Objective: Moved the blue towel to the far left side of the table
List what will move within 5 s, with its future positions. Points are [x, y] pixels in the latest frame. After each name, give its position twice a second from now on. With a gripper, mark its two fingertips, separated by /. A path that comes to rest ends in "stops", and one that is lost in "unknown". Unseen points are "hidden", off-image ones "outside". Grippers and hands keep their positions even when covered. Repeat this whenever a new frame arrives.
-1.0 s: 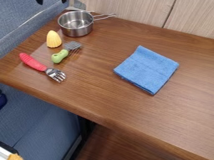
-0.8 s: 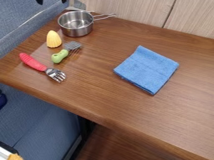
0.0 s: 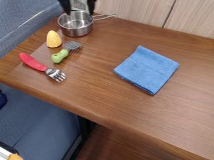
blue folded towel: [147, 69] [147, 69] [147, 69] [147, 69] [147, 69] [147, 64] [143, 53] [128, 38] [117, 34] stops
black robot gripper: [68, 14]/[91, 15] [112, 35]/[135, 38] [143, 58]/[166, 67] [136, 64]/[157, 74] [131, 67]/[151, 78] [132, 64]/[152, 75] [128, 54]/[147, 62] [116, 40]/[134, 45] [106, 34]/[124, 38] [105, 26]/[124, 31] [103, 19]/[123, 23]

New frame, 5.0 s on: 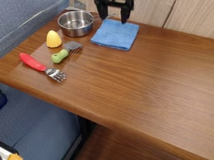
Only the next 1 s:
black robot gripper: [103, 19]/[123, 23] [99, 4]/[121, 8] [99, 0]/[121, 4]

